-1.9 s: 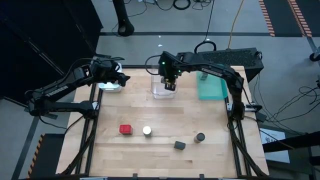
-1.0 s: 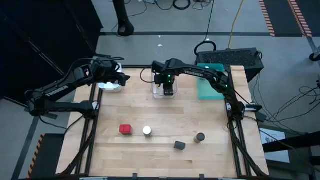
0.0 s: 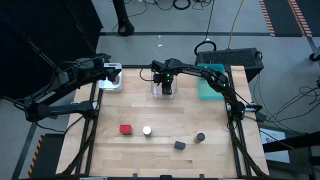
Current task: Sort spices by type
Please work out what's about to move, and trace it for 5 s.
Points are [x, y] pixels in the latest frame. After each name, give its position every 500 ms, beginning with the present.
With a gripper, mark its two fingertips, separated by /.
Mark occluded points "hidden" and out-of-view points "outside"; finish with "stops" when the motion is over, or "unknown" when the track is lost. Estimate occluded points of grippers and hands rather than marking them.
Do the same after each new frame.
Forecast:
robot's right gripper: [164, 88]/[164, 85] [164, 88]/[164, 82] [164, 87]/[165, 80] [165, 79]/[167, 73] [163, 85]/[163, 85] [168, 86]/[168, 86] stops

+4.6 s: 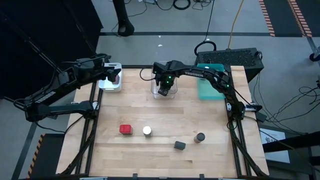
robot's left gripper: [115, 67]/[121, 69] [115, 67]/[121, 69] [115, 68]/[121, 69] [118, 72]/[123, 74] [137, 87]/[138, 92] [150, 111]/[154, 119] [147, 118]/[150, 128] [149, 120]/[152, 129] [149, 121]/[151, 131] [148, 120]/[152, 133] [148, 122]/[151, 135]
robot's right gripper: [166, 88]/[166, 88] [167, 87]/[167, 87] [171, 82]/[171, 82] [180, 81]/[180, 81] [198, 70]/[198, 70] [206, 68]/[206, 68] stops

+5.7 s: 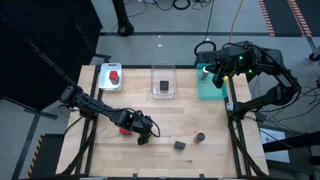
white-capped spice bottle: hidden hidden [150, 125] [160, 110] [174, 98] [184, 94] [187, 95] [188, 96] [192, 93] [186, 94] [186, 96]
robot's left gripper: [146, 123]/[149, 136] [148, 127]/[150, 135] [147, 127]/[148, 134] [157, 104]/[159, 111] [173, 87]/[176, 94] [181, 88]/[183, 95] [182, 89]/[184, 96] [182, 93]/[184, 101] [180, 88]/[182, 102] [179, 81]/[181, 97] [180, 85]/[182, 101]
robot's right gripper: [205, 69]/[205, 69] [205, 69]/[205, 69] [206, 69]/[206, 69] [205, 78]/[205, 78] [218, 86]/[218, 86] [209, 91]/[209, 87] [194, 102]/[194, 90] [190, 102]/[189, 95] [195, 99]/[194, 92] [185, 100]/[184, 93] [184, 101]/[182, 94]

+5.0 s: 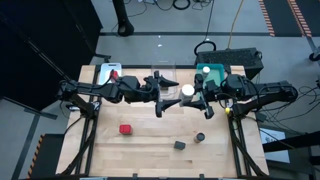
white-capped spice bottle: [186, 96] [187, 96] [181, 94] [182, 96] [182, 95] [181, 95] [179, 97] [174, 101] [175, 101] stops
robot's left gripper: [180, 85]/[182, 101] [181, 86]/[183, 102] [181, 90]/[182, 104] [181, 91]/[182, 106] [180, 85]/[183, 99] [184, 89]/[186, 101] [184, 92]/[185, 101] [174, 94]/[175, 103] [178, 96]/[179, 104] stops
robot's right gripper: [184, 101]/[182, 94] [182, 102]/[180, 95] [180, 100]/[179, 94] [181, 101]/[180, 94] [181, 101]/[180, 94] [180, 101]/[179, 95] [181, 104]/[179, 92] [187, 101]/[186, 89] [179, 104]/[178, 92] [175, 104]/[175, 93] [176, 102]/[175, 95]

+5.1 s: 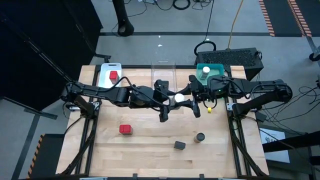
white-capped spice bottle: [177, 102] [196, 87] [209, 82] [210, 81] [206, 84] stops
robot's left gripper: [177, 94]/[180, 105] [174, 93]/[177, 104] [174, 90]/[178, 101] [175, 89]/[179, 99] [174, 87]/[179, 98] [173, 87]/[178, 97] [173, 87]/[178, 97] [173, 87]/[178, 97] [171, 96]/[175, 106] [134, 118]/[134, 129] [130, 126]/[129, 136]
robot's right gripper: [176, 102]/[176, 95] [195, 83]/[199, 79] [207, 77]/[212, 77] [209, 76]/[214, 77] [205, 78]/[209, 79] [203, 78]/[210, 80] [203, 77]/[211, 79] [206, 71]/[214, 72] [201, 71]/[206, 67] [202, 75]/[207, 70] [201, 78]/[206, 73]

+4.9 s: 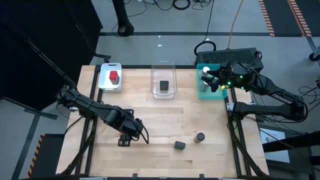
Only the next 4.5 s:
robot's left gripper: [132, 126]/[131, 136] [124, 123]/[124, 132] [126, 125]/[125, 134] [127, 125]/[127, 134] [127, 125]/[127, 134] [128, 123]/[128, 132] [127, 124]/[126, 133] [127, 125]/[127, 134] [128, 125]/[130, 132] [121, 86]/[127, 88]
robot's right gripper: [201, 77]/[206, 72] [201, 79]/[206, 74] [201, 79]/[206, 74] [201, 78]/[206, 74] [201, 78]/[206, 74] [200, 79]/[205, 75] [200, 79]/[205, 75] [200, 79]/[205, 75] [200, 79]/[205, 75] [193, 80]/[198, 75]

